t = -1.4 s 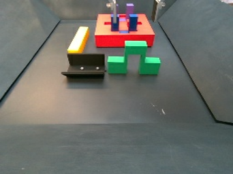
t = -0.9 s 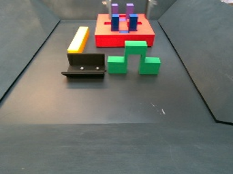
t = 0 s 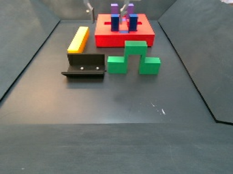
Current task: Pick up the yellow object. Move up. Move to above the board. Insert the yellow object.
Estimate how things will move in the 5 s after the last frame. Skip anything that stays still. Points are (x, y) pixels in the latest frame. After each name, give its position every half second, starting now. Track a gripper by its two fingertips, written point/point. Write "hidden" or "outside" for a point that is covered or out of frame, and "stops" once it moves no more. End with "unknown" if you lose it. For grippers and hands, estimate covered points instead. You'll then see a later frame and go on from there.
gripper: (93, 21)/(119, 23) (86, 31)/(109, 32) (81, 35)/(103, 36) (78, 38)/(98, 40) (74, 37)/(95, 39) (73, 37)/(94, 40) (73, 38)/(93, 40) (73, 38)/(93, 40) (66, 34)/(87, 37) (63, 29)/(83, 32) (70, 41)/(90, 42)

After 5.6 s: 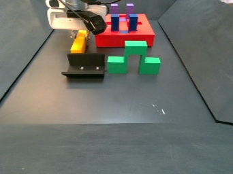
yellow bar: (80, 41) (80, 40) (79, 38) (77, 33) (75, 26) hidden hidden hidden hidden hidden (125, 1)
gripper: (76, 43)/(85, 44) (76, 42)/(85, 42) (75, 40)/(84, 40) (74, 38)/(83, 39) (72, 27)/(81, 28) outside outside outside outside outside outside

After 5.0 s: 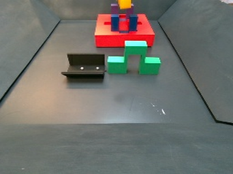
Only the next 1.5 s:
yellow bar: (125, 1) (125, 8) (125, 11) (125, 15)
gripper: outside (118, 9)/(127, 8) (118, 13)/(127, 12) (119, 18)/(127, 17)

